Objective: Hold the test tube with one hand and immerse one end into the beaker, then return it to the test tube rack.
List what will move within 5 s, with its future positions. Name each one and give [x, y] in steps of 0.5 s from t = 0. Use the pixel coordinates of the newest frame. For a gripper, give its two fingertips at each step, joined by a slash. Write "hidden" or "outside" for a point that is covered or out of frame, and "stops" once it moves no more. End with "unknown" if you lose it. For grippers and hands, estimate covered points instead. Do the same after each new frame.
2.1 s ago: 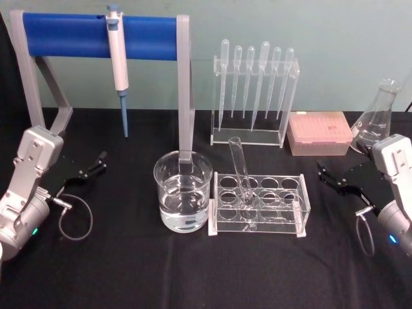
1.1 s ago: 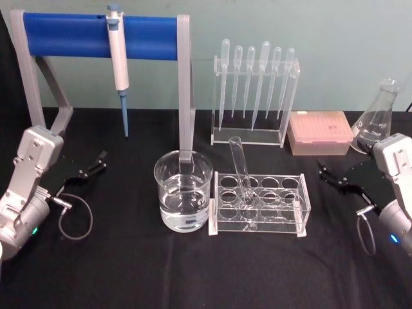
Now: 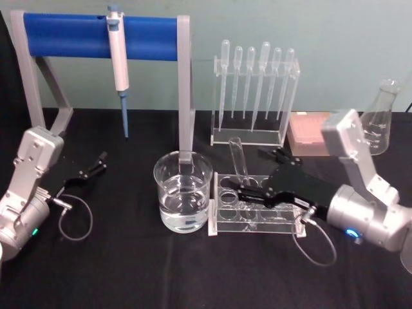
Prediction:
glass test tube: [243, 182] [243, 182] [244, 179] [248, 170] [259, 143] [262, 134] stops
robot's right gripper: [233, 185]/[260, 154] [223, 183]/[245, 156] [226, 172]/[237, 160] [236, 157]/[243, 150] [253, 120]/[261, 113] stops

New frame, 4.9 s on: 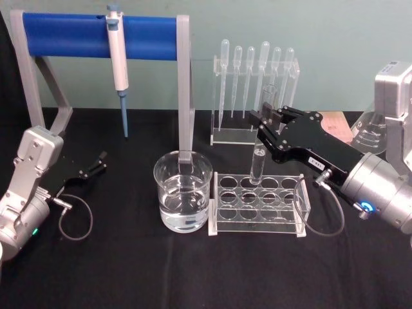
glass test tube: [262, 134] [262, 134] [262, 134] [262, 134] [255, 131] [220, 120] [187, 135] [188, 160] [189, 169] stops
robot's right gripper: [253, 119]/[261, 112] [253, 119]/[261, 112] [253, 119]/[261, 112] [253, 119]/[261, 112] [253, 119]/[261, 112] [201, 101]/[209, 94] [173, 123]/[181, 115] [176, 153]/[183, 145] stops

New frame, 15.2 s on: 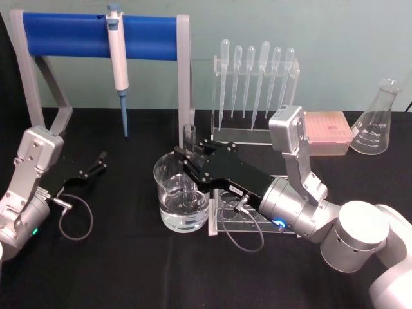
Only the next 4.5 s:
glass test tube: [189, 168] [194, 131] [241, 104] [246, 126] [251, 147] [253, 166] [249, 174] [244, 182] [242, 185] [242, 185]
robot's right gripper: [178, 154]/[185, 147] [184, 109]/[192, 101] [235, 93]/[244, 85] [249, 128]/[257, 121] [246, 140]/[254, 133] [245, 153]/[252, 147] [239, 166]/[246, 159] [231, 175]/[244, 161] [259, 196]/[291, 170] [332, 179]/[374, 165]

